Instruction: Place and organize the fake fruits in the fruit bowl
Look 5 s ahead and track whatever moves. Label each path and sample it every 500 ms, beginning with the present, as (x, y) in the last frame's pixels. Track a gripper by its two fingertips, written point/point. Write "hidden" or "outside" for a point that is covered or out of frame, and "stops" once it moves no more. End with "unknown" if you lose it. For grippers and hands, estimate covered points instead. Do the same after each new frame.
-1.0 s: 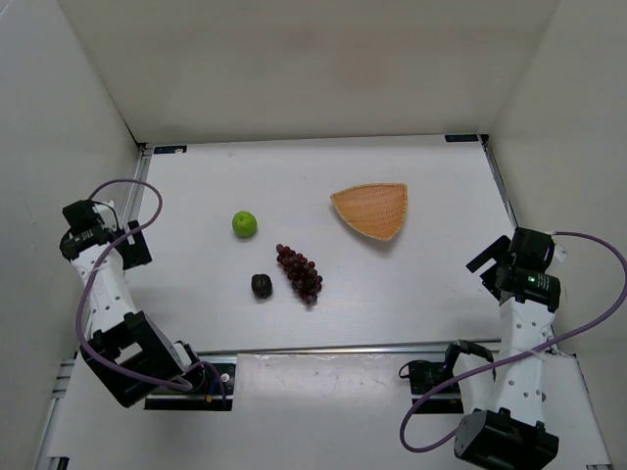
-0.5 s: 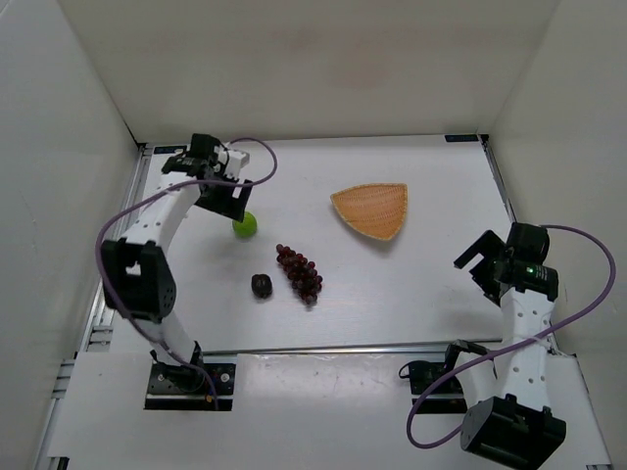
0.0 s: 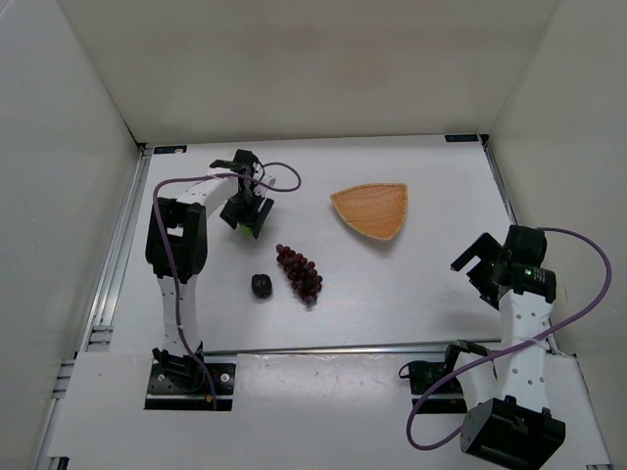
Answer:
green apple: (245, 224) hidden hidden (378, 206) (378, 206) (370, 210) (368, 214) (368, 214) (368, 214) (363, 210) (362, 210)
bunch of red grapes: (300, 274) (300, 274) (300, 274) (300, 274) (300, 274) (300, 274) (297, 276) (348, 206) (400, 195) (392, 197) (390, 197)
robot's left gripper: (236, 228)/(256, 236) (242, 216)/(258, 224) (345, 197)/(356, 212) (349, 201)/(365, 224) (289, 160)/(316, 182) (184, 245)/(216, 252) (183, 255)/(214, 262) (213, 263)/(241, 276) (238, 267)/(261, 287) (241, 270)/(263, 291) (248, 272)/(268, 292)
robot's right gripper: (455, 267)/(482, 294) (454, 269)/(481, 295) (453, 268)/(480, 293) (453, 258)/(481, 281) (383, 258)/(416, 260) (289, 261)/(317, 247) (295, 275)/(304, 270) (358, 189)/(370, 189) (404, 190)/(414, 193) (390, 190)/(418, 197) (398, 180)/(430, 188)

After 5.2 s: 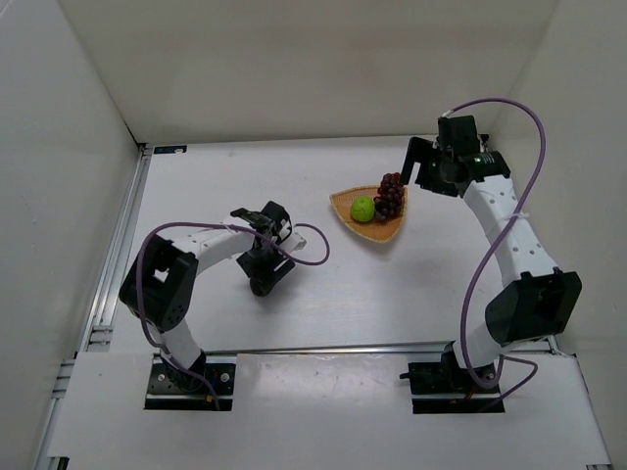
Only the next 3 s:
small dark fruit: (260, 285) hidden hidden (343, 203) stops
robot's left gripper: (252, 276)/(267, 293) (280, 217)/(293, 232) (332, 190)/(345, 202) (335, 201)/(353, 218) (328, 141)/(352, 164) (205, 215)/(234, 227) (139, 247)/(173, 243)
robot's right gripper: (401, 180)/(433, 188) (409, 183)/(441, 194) (430, 197)/(462, 211) (434, 197)/(466, 212) (429, 206)/(460, 221) (415, 236)/(444, 254) (412, 239)/(438, 258)

